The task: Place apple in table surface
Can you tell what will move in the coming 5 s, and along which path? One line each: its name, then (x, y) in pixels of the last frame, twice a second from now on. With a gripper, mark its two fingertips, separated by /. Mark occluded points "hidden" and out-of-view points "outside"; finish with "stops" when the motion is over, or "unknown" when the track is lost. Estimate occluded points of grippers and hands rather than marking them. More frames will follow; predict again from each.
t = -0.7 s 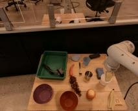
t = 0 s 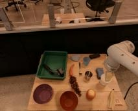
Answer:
robot's right gripper: (107, 80)/(103, 64) (107, 80)/(103, 64) (107, 80)/(103, 64) (107, 80)/(103, 64) (107, 85)/(101, 70) (105, 91)/(97, 74) (105, 93)/(96, 76) (103, 98)/(93, 81) (99, 102)/(89, 86) (98, 102)/(88, 86) (98, 101)/(89, 86)

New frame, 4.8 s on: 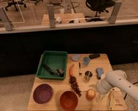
red-yellow apple: (91, 94) (91, 95) (90, 96) (90, 95) (89, 92) (88, 85) (91, 78) (93, 83) (94, 92) (92, 97) (91, 98)
robot's right gripper: (98, 102)/(89, 86) (97, 102)/(89, 87) (95, 101)/(89, 90) (92, 99)/(89, 92) (90, 97)/(87, 91) (88, 84)/(88, 83) (91, 77)/(91, 76) (93, 80)/(93, 79) (94, 91)/(94, 89) (93, 95)/(92, 94) (92, 100)/(89, 94)

